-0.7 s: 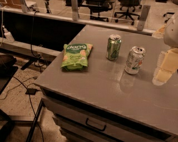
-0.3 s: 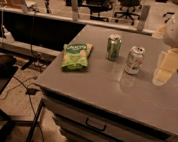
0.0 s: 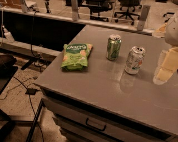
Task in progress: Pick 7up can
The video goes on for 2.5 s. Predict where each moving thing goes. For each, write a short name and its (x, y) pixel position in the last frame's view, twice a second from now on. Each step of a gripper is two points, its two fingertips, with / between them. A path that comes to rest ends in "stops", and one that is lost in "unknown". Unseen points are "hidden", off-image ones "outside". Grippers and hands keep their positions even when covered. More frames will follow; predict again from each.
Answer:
robot gripper: (158, 82)/(153, 34) (152, 75)/(149, 35) (146, 71)/(146, 38) (140, 68)/(144, 41) (136, 63)/(137, 50) (136, 62)/(137, 50)

